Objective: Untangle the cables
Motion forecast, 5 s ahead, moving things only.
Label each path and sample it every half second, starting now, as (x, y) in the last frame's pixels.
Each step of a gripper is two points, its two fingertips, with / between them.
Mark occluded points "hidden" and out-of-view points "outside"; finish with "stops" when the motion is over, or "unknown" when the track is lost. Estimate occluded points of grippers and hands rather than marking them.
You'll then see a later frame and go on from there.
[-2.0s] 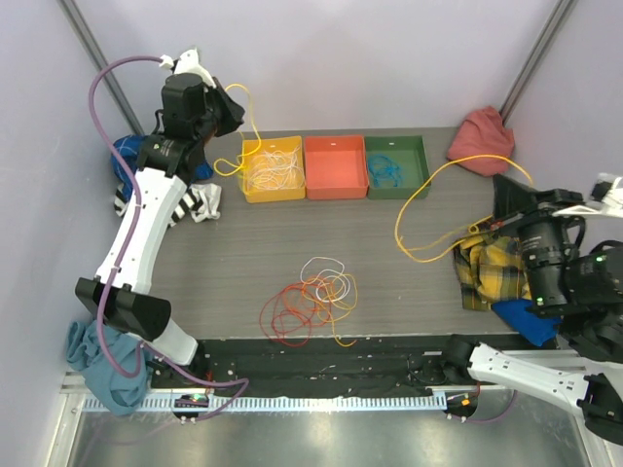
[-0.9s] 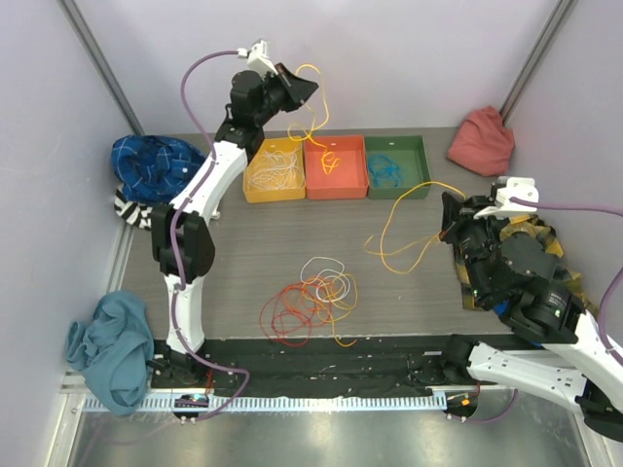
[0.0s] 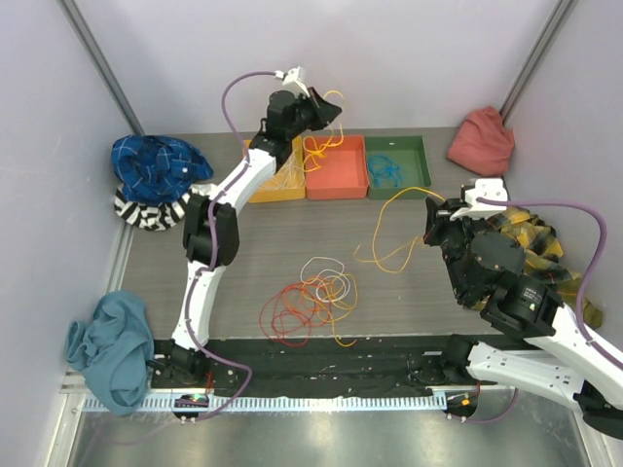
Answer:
yellow cable: (322, 138) (321, 122) (331, 168) (334, 163) stops
yellow cable: (399, 234) (399, 235) (395, 234) (374, 211) (340, 158) (330, 150) (332, 166) stops
robot's left gripper: (339, 108)/(339, 108) (335, 84)/(335, 84) (332, 122)/(354, 117) (278, 118)/(306, 106) (228, 225)/(259, 211) (223, 263)/(252, 249) (230, 275)/(259, 261) (232, 270)/(261, 255) (254, 266)/(286, 256) (262, 269)/(294, 259) (266, 269)/(298, 260)
robot's right gripper: (429, 197)/(430, 197) (426, 198)/(427, 198) (423, 199)/(424, 199) (395, 181)/(396, 181) (369, 105)/(370, 105) (352, 97)/(352, 97) (331, 134)/(361, 138) (356, 136)/(388, 146) (354, 255)/(369, 254) (359, 280)/(373, 280) (352, 283)/(368, 283)

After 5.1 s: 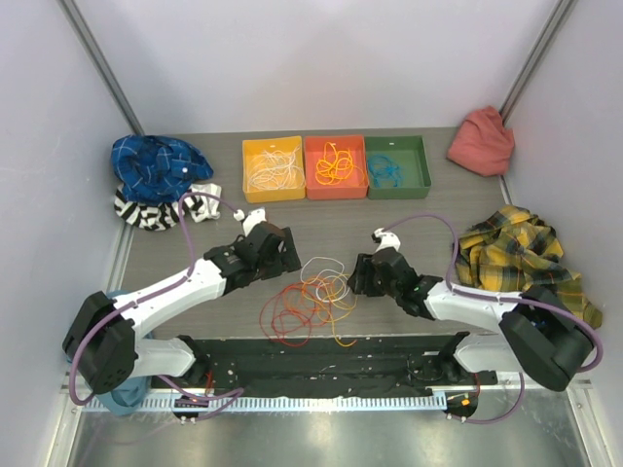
yellow cable: (332, 302) (331, 296) (357, 216) (363, 200) (333, 166) (334, 148) (337, 120) (335, 142) (335, 157) (336, 167) (336, 168)
robot's left gripper: (266, 270)/(298, 261) (264, 272)/(296, 263) (262, 268)/(293, 258) (259, 266)/(291, 256) (246, 269)/(278, 259) (239, 274)/(271, 263) (240, 278)/(272, 268) (243, 279)/(276, 271) (244, 280)/(277, 272) (244, 269)/(277, 260) (243, 257)/(277, 248)
robot's right gripper: (349, 282)/(364, 281) (357, 268)/(357, 268) (411, 118)/(411, 118) (382, 152)/(383, 152) (367, 134)/(368, 134) (360, 76)/(361, 76) (363, 71)/(363, 72) (355, 95)/(356, 95) (338, 130)/(362, 133) (347, 134)/(376, 138) (351, 241)/(379, 239)

